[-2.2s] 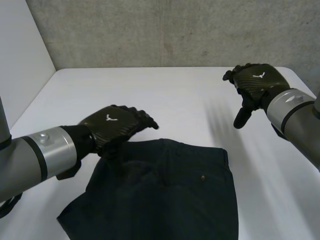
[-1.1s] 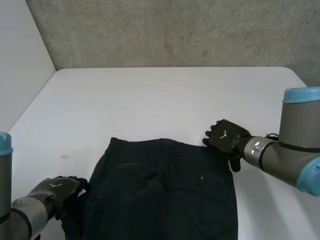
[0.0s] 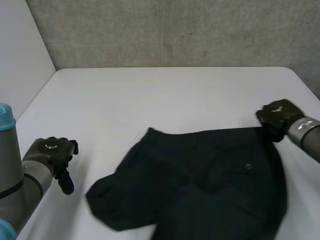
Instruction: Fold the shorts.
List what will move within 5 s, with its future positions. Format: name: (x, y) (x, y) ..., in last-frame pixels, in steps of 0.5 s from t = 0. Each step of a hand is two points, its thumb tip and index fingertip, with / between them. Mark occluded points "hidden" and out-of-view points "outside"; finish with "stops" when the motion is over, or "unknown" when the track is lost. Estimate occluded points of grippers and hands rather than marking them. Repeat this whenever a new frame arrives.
dark green shorts: (201, 185) (225, 186) (210, 182) (195, 179) (182, 180) (179, 180) (171, 115) (159, 48) (163, 121) (160, 128) (159, 129)
left robot hand: (69, 191)/(76, 152) (110, 192)/(118, 152) (110, 149)/(117, 122) (111, 105)/(115, 92) (110, 93)/(114, 86) (125, 90)/(130, 83) outside outside (107, 131)/(116, 113) (105, 146)/(111, 111) (107, 187)/(114, 158)
right robot hand: (273, 140)/(261, 125) (293, 157)/(281, 141) (288, 177)/(274, 158) (283, 196)/(268, 176) (282, 173)/(262, 140) (230, 134)/(209, 104) outside outside (208, 149)/(195, 122) (216, 159)/(202, 122) (217, 164)/(201, 128)

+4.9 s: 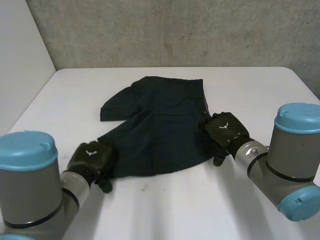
dark green shorts: (159, 129) (159, 129) (157, 119) (149, 110) (166, 128) (183, 147) (186, 126) (191, 124) (191, 125) (197, 129) (199, 132)
left robot hand: (108, 190)/(115, 157) (105, 175)/(111, 160) (102, 145)/(106, 131) (98, 138)/(103, 122) (106, 137)/(111, 124) (114, 136)/(119, 126) (134, 100)/(138, 90) (142, 105)/(155, 73) (130, 148)/(143, 104) (124, 138)/(136, 91) (123, 127)/(134, 79)
right robot hand: (217, 164)/(201, 127) (218, 168)/(202, 132) (210, 161)/(199, 131) (220, 120)/(212, 107) (236, 139)/(224, 126) (251, 157)/(237, 145) (234, 107)/(229, 97) (257, 92)/(254, 50) (254, 150)/(245, 131) (208, 147)/(198, 131) (189, 137)/(179, 118)

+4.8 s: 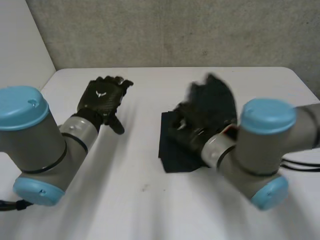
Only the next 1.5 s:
dark green shorts: (200, 131) (196, 135) (193, 138) (190, 141)
left robot hand: (121, 131)/(132, 83) (127, 121)/(137, 72) (134, 111)/(142, 60) (140, 103)/(146, 51)
right robot hand: (181, 145)/(170, 131) (201, 126)/(191, 100) (221, 106)/(213, 68) (237, 91)/(230, 43)

